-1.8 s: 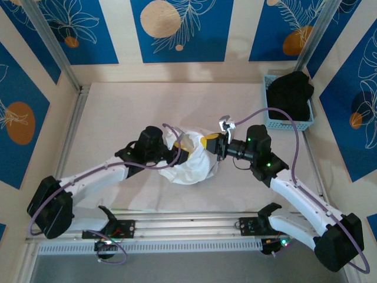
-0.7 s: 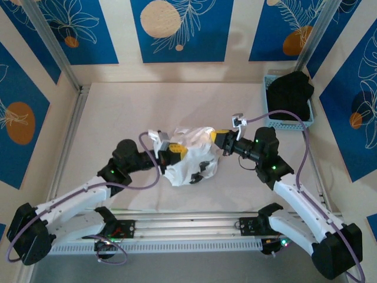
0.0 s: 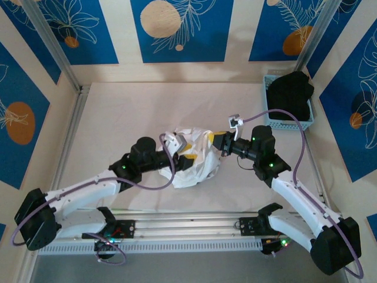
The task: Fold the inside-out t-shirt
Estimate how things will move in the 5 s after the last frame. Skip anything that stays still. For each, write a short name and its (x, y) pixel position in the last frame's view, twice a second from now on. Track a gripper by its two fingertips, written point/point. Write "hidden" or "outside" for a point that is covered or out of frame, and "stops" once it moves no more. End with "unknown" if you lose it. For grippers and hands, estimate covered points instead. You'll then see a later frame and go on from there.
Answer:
robot's left gripper: (191, 147)/(196, 156) (197, 142)/(202, 150) (192, 135)/(192, 135) (189, 134)/(189, 134) (188, 135)/(188, 135) (188, 135)/(188, 135) (174, 138)/(174, 138) (167, 157)/(172, 161) (170, 153)/(176, 159) (174, 149)/(178, 153) (175, 150)/(176, 151)
robot's right gripper: (210, 135)/(210, 135) (210, 135)/(210, 135) (210, 137)/(211, 137) (208, 143)/(215, 139) (196, 154)/(202, 148) (195, 150)/(199, 146) (196, 140)/(196, 140) (187, 125)/(187, 125) stops

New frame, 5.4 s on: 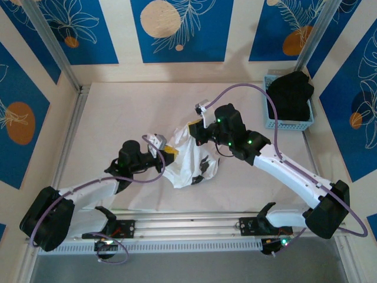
white printed t-shirt: (191, 156) (189, 156) (187, 157) (182, 156) (180, 154) (178, 144) (178, 141) (179, 152) (179, 153) (170, 147) (155, 138)
robot's left gripper: (175, 150)/(177, 152) (174, 149)/(174, 149) (154, 137)/(154, 137) (132, 138)/(132, 138) (129, 136)/(129, 136) (125, 122)/(125, 122) (115, 110)/(115, 110) (119, 121)/(119, 121) (120, 123)/(120, 123) (115, 118)/(115, 118) (83, 96)/(83, 96)
robot's right gripper: (189, 125)/(189, 125) (190, 125)/(190, 125) (183, 132)/(184, 132) (195, 130)/(203, 127) (203, 137)/(209, 137) (226, 103)/(226, 103) (228, 135)/(233, 135) (224, 142)/(233, 144) (229, 155)/(233, 156) (229, 134)/(229, 134) (234, 112)/(234, 112)

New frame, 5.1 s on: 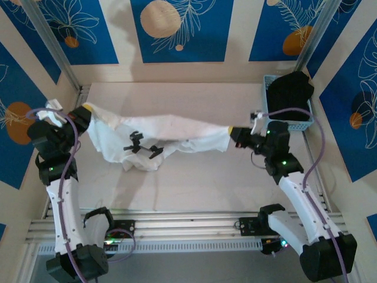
white printed t-shirt: (152, 136) (166, 152) (166, 153) (166, 154) (166, 154) (166, 154) (166, 154) (166, 156) stops
robot's left gripper: (89, 106)/(89, 106) (108, 127)/(108, 127) (110, 131)/(110, 131) stops
robot's right gripper: (230, 127)/(230, 127) (216, 170)/(217, 170) (219, 163)/(226, 165) (211, 161)/(213, 162) (208, 166)/(208, 166) (214, 164)/(219, 165) (208, 165)/(208, 165) (210, 185)/(215, 185) (208, 177)/(213, 178) (206, 175)/(210, 176) (206, 175)/(210, 176)

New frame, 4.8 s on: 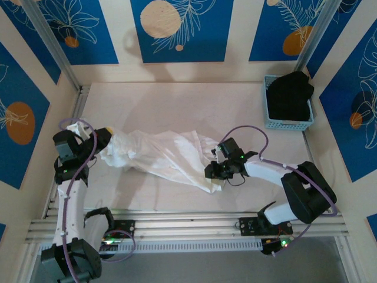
white printed t-shirt: (167, 157) (167, 157) (167, 157) (166, 154) (165, 145) (169, 134) (173, 123) (167, 124) (153, 133) (173, 141) (173, 140)
robot's left gripper: (111, 130)/(111, 130) (111, 130)/(111, 130) (111, 130)/(111, 130) (110, 129)/(110, 129) (98, 104)/(98, 104) (49, 68)/(49, 68) (94, 70)/(94, 70) (62, 47)/(62, 47) (8, 41)/(8, 41) (99, 57)/(99, 57) (127, 82)/(134, 79)
robot's right gripper: (206, 175)/(210, 175) (207, 177)/(210, 177) (207, 178)/(209, 178) (207, 161)/(207, 161) (221, 115)/(221, 115) (280, 92)/(280, 92) (253, 79)/(253, 79) (280, 69)/(280, 69) (316, 85)/(316, 85) (265, 69)/(265, 69) (234, 85)/(241, 86)

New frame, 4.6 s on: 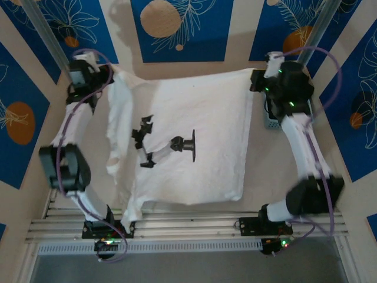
white printed t-shirt: (177, 141) (172, 139) (171, 139) (171, 139) (171, 139) (170, 138) stops
robot's left gripper: (111, 67)/(111, 67) (125, 84)/(133, 81) (143, 129)/(151, 124) (145, 145)/(154, 142) (145, 148)/(155, 145) (135, 158)/(146, 155) (122, 175)/(134, 170) (124, 191)/(134, 187) (125, 200)/(133, 197) (127, 201)/(130, 200) (129, 196)/(129, 196)
robot's right gripper: (255, 71)/(255, 71) (234, 86)/(241, 87) (231, 142)/(240, 144) (243, 170)/(251, 174) (244, 172)/(247, 174) (245, 163)/(246, 163) (253, 151)/(253, 151) (251, 148)/(252, 148) (250, 146)/(251, 146) stops

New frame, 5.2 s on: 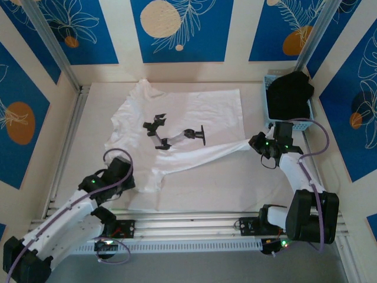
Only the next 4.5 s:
white printed t-shirt: (169, 134) (174, 113) (140, 139) (156, 117) (173, 94) (158, 118) (165, 129) (177, 135) stops
robot's left gripper: (128, 179)/(128, 179) (105, 118)/(105, 118) (26, 94)/(26, 94) (101, 54)/(101, 54) (94, 43)/(94, 43) (11, 62)/(11, 62) (79, 27)/(79, 27) (131, 62)/(138, 62) (137, 96)/(148, 92) (143, 148)/(152, 142)
robot's right gripper: (251, 141)/(251, 142) (259, 110)/(259, 110) (300, 96)/(300, 96) (277, 76)/(277, 76) (276, 72)/(276, 72) (310, 82)/(310, 82) (296, 71)/(296, 71) (246, 75)/(250, 76) (237, 96)/(246, 98) (244, 148)/(253, 153)

